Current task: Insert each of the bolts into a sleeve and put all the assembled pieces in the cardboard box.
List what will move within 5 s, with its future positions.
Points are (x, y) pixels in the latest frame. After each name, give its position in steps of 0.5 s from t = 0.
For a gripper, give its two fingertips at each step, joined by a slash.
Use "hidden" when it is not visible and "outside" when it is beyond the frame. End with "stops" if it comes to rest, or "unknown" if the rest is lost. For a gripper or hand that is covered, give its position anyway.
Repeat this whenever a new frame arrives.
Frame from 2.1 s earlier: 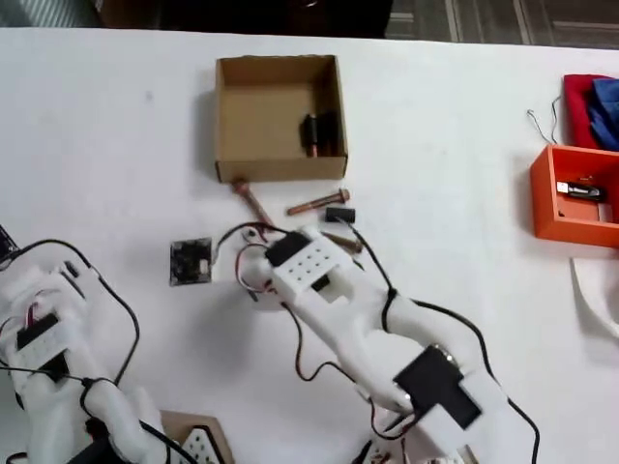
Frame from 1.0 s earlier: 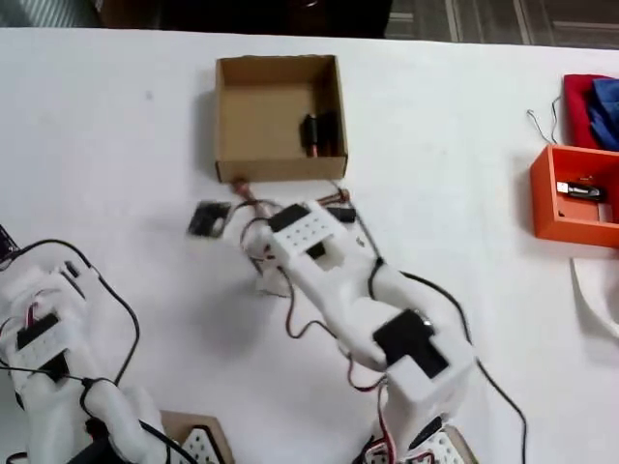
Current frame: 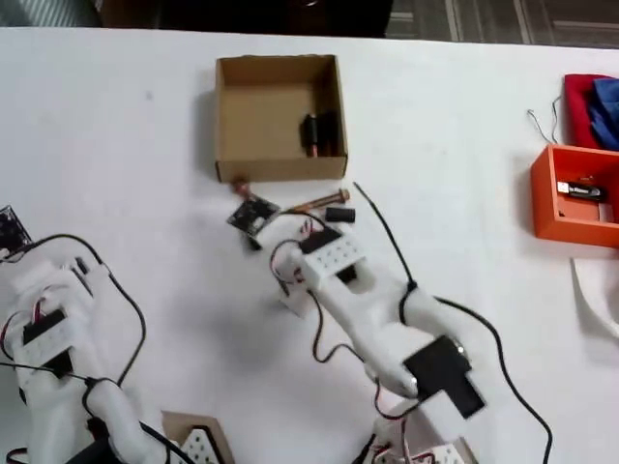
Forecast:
black sleeve: hidden hidden hidden (529, 131) (526, 102) stops
black sleeve: (254, 233) (254, 233) (254, 233) (254, 233) (254, 233) (254, 233) (254, 233) (243, 242) (235, 248) (235, 248) hidden
left gripper: (60, 302)/(77, 292) (60, 302)/(77, 292) (106, 264)/(128, 255) (184, 200)/(213, 193) (235, 208)/(264, 201) (235, 206)/(261, 195) (232, 205)/(255, 194) (233, 206)/(253, 197) (237, 208)/(253, 202) (240, 208)/(252, 204) (257, 196)/(268, 193)
right gripper: (293, 287)/(309, 266) (294, 282)/(306, 270) (389, 215)/(409, 210) (515, 131)/(545, 137) (511, 102)/(542, 108) stops

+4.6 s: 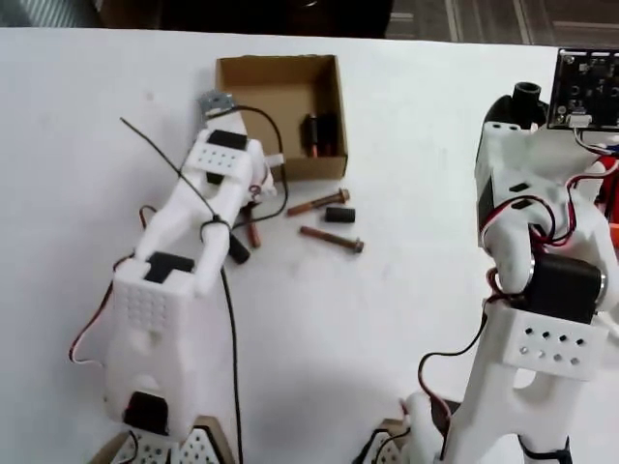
copper bolt: (250, 217) (269, 205) (268, 183) (237, 146) (226, 159) (217, 116) (297, 78) (334, 93) stops
black sleeve: (525, 100) (525, 100) (520, 100) (508, 101) (432, 125) (345, 137) stops
left gripper: (241, 208)/(251, 205) (261, 193)/(272, 190) (256, 167)/(269, 164) (215, 126)/(231, 124) (201, 142)/(221, 138) (188, 102)/(213, 97) (269, 55)/(298, 54) (311, 65)/(340, 67) (315, 67)/(343, 70) (314, 60)/(343, 63) (314, 59)/(343, 62)
right gripper: (510, 99)/(541, 104) (510, 99)/(541, 104) (505, 99)/(536, 105) (492, 100)/(523, 106) (419, 125)/(445, 127) (332, 139)/(358, 135) (332, 136)/(357, 131) stops

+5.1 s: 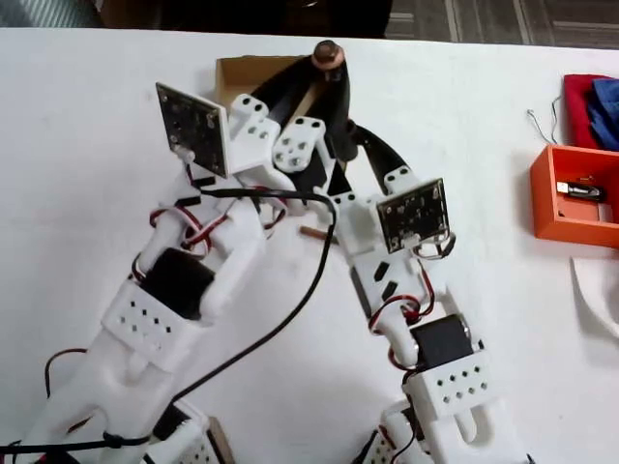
copper bolt: (337, 91) (338, 93) (341, 103) (353, 116) (362, 128) (362, 139) (362, 145) (369, 146) (356, 129) (334, 98) (328, 130)
black sleeve: (346, 142) (345, 144) (349, 145) (356, 146) (362, 146) (361, 146) (361, 147) (368, 147) (356, 127) (333, 85) hidden
left gripper: (314, 60)/(343, 63) (318, 63)/(346, 67) (325, 75)/(353, 80) (339, 91)/(366, 97) (350, 105)/(384, 116) (336, 110)/(400, 135) (273, 102)/(333, 120) (135, 184)/(166, 188) (72, 252)/(86, 252) (89, 288)/(103, 288) (116, 292)/(130, 292)
right gripper: (334, 135)/(358, 130) (334, 137)/(359, 132) (338, 137)/(364, 131) (345, 137)/(373, 130) (351, 137)/(380, 130) (349, 137)/(377, 132) (348, 138)/(377, 134) (352, 140)/(382, 137) (342, 124)/(369, 121) (322, 91)/(345, 87) (317, 124)/(339, 120)

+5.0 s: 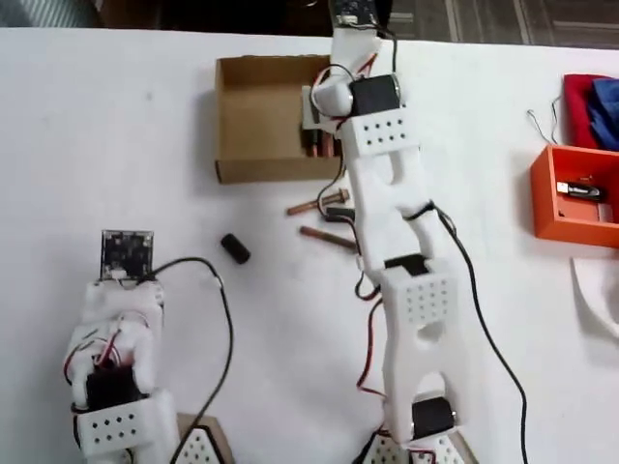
copper bolt: (328, 130) (311, 132) hidden hidden hidden hidden hidden hidden hidden hidden hidden
right gripper: (317, 124)/(339, 120) (301, 128)/(322, 124) (296, 131)/(317, 127) (291, 134)/(312, 130) (289, 134)/(309, 130) (286, 139)/(306, 136) (286, 139)/(306, 136) (283, 140)/(303, 137) (281, 140)/(303, 137) (280, 139)/(304, 136) (292, 130)/(316, 127)

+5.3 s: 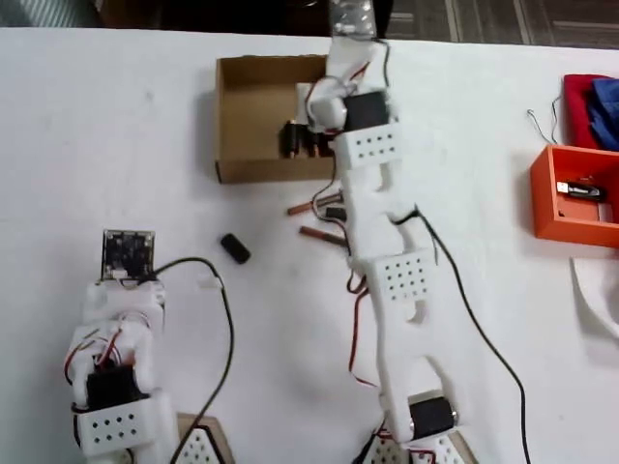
black sleeve: (235, 248) (235, 248) (235, 248) hidden hidden hidden hidden hidden hidden hidden (441, 172)
left gripper: (117, 292)/(131, 292) (117, 292)/(131, 292) (89, 294)/(103, 292) (37, 310)/(49, 303) (3, 277)/(12, 270) (8, 272)/(19, 264) (12, 268)/(24, 261) (19, 265)/(30, 258) (24, 263)/(36, 256) (29, 261)/(42, 254) (126, 255)/(139, 254)
right gripper: (309, 118)/(334, 116) (299, 130)/(323, 121) (261, 205)/(284, 191) (235, 250)/(255, 232) (224, 255)/(245, 235) (223, 257)/(244, 237) (226, 256)/(243, 241) (242, 235)/(256, 224) (265, 202)/(280, 192) (287, 170)/(304, 160) (427, 181)/(456, 178)

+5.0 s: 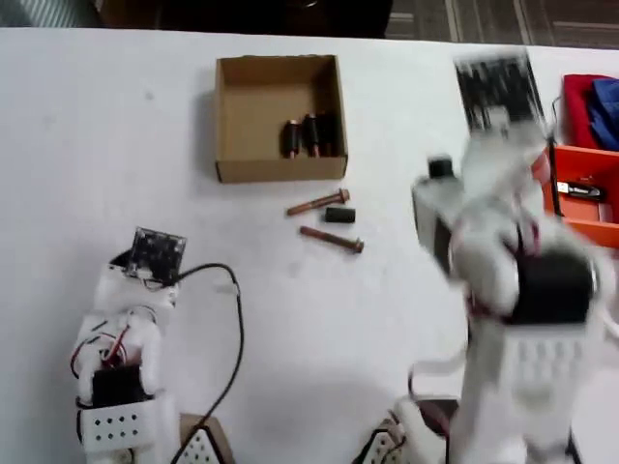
black sleeve: (441, 172) (464, 244) (481, 271) hidden hidden hidden hidden hidden hidden hidden (483, 255)
left gripper: (126, 255)/(139, 254) (182, 235)/(195, 240) (296, 215)/(296, 242) (320, 218)/(313, 246) (326, 226)/(318, 252) (336, 231)/(329, 254) (340, 234)/(334, 253) (344, 237)/(341, 247) (349, 230)/(346, 241) (340, 162)/(347, 172) (250, 112)/(261, 117)
right gripper: (427, 181)/(456, 178) (450, 247)/(478, 248) (469, 274)/(492, 278) (486, 313)/(505, 324) (483, 315)/(502, 326) (483, 316)/(501, 327) (483, 316)/(501, 327) (483, 316)/(501, 327) (483, 316)/(501, 327) (483, 316)/(501, 327) (470, 256)/(494, 261)

